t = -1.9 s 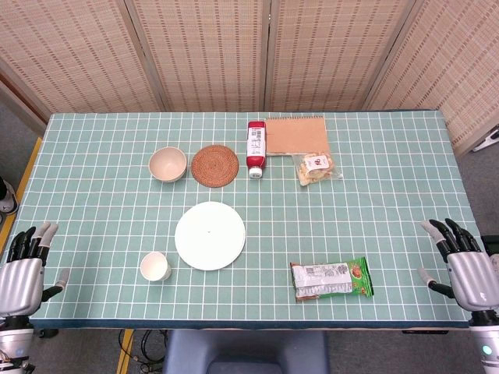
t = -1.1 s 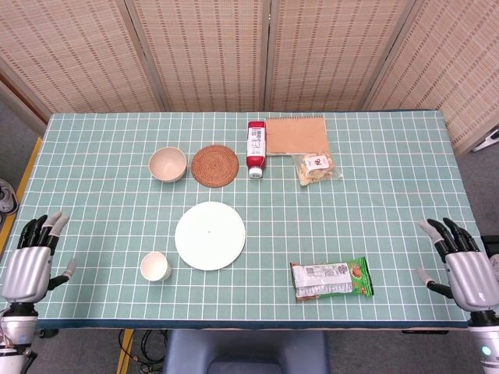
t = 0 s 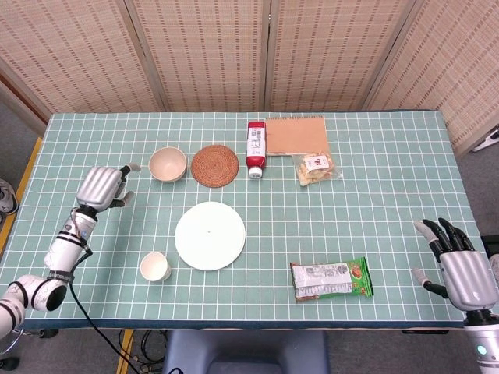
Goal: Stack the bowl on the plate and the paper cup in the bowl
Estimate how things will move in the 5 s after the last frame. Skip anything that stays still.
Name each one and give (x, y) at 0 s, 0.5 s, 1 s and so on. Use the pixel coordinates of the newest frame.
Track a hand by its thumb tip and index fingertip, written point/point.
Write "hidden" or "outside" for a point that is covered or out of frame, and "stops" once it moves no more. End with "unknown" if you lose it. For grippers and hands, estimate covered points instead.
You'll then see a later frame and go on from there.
beige bowl: (168, 164) (168, 164) (168, 164) (168, 164) (168, 164) (168, 165) (175, 165) (184, 177) (192, 196) (199, 223) (201, 229)
left robot hand: (131, 193)/(140, 168) (147, 186)/(153, 167) (159, 185)/(161, 168) (164, 184)/(166, 170) (168, 185)/(169, 172) (169, 182)/(171, 175) (171, 182)/(170, 176) (175, 193)/(175, 187) (178, 211)/(180, 205) (183, 236)/(187, 230) (185, 242)/(195, 231)

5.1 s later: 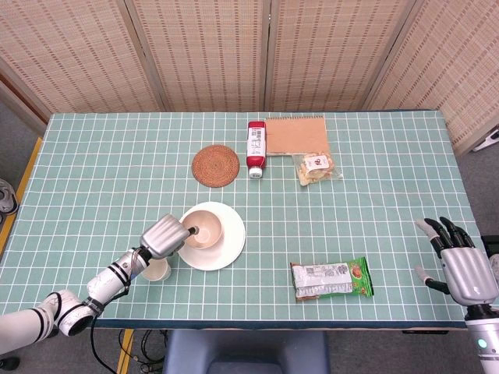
white paper cup: (156, 266) (156, 266) (156, 266) (156, 266) (156, 266) (156, 266) (156, 260) (163, 248) (184, 234) (197, 227) (204, 228)
left robot hand: (185, 243)/(196, 231) (159, 246)/(185, 212) (149, 267)/(173, 221) (146, 287)/(171, 239) (143, 286)/(171, 243) (149, 285)/(173, 239) (151, 273)/(171, 236) (160, 258)/(175, 225) (180, 244)/(194, 211) (193, 236)/(207, 206) (194, 239)/(215, 205)

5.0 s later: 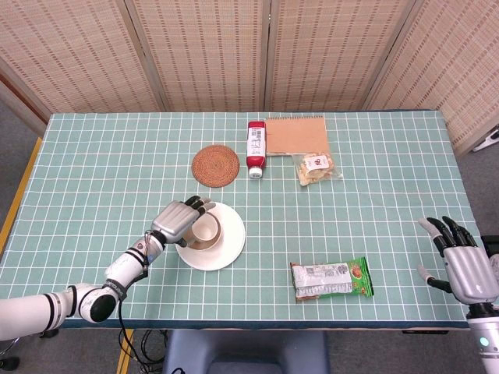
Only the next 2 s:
left robot hand: (194, 239)/(215, 205) (166, 233)/(183, 191) (112, 236)/(116, 190) (80, 255)/(73, 209) (76, 269)/(68, 223)

